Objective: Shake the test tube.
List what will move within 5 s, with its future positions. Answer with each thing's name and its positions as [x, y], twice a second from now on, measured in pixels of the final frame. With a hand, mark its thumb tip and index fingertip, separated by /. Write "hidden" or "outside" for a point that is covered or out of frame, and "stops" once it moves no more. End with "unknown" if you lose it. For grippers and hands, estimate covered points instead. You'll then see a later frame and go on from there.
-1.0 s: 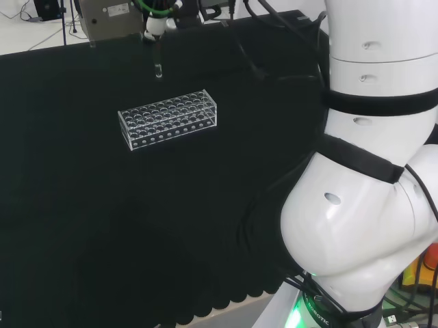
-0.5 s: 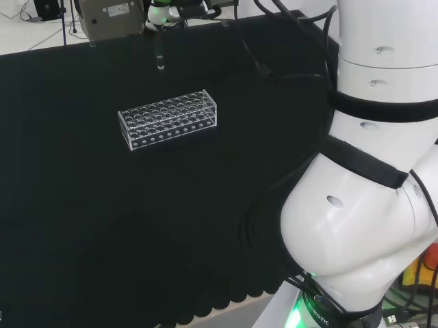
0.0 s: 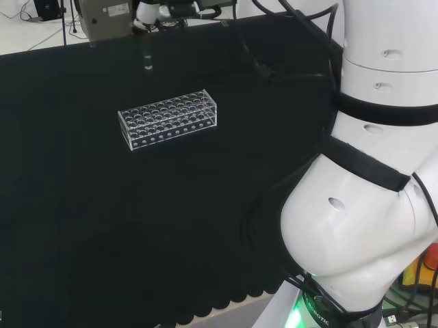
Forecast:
clear glass test tube: [146, 47] [117, 47] [166, 43] [209, 38] [203, 38] [167, 41] [127, 47] [166, 44] [229, 37] [228, 38] [192, 44]
five-fingered robot hand: [140, 31]/[150, 28] [110, 31]/[121, 28] [158, 27]/[169, 24] [199, 22]/[210, 19] [194, 22]/[205, 20] [159, 26]/[170, 23] [119, 31]/[130, 28] [157, 28]/[168, 25] [219, 21]/[230, 18] [219, 22]/[230, 19] [184, 27]/[195, 25]

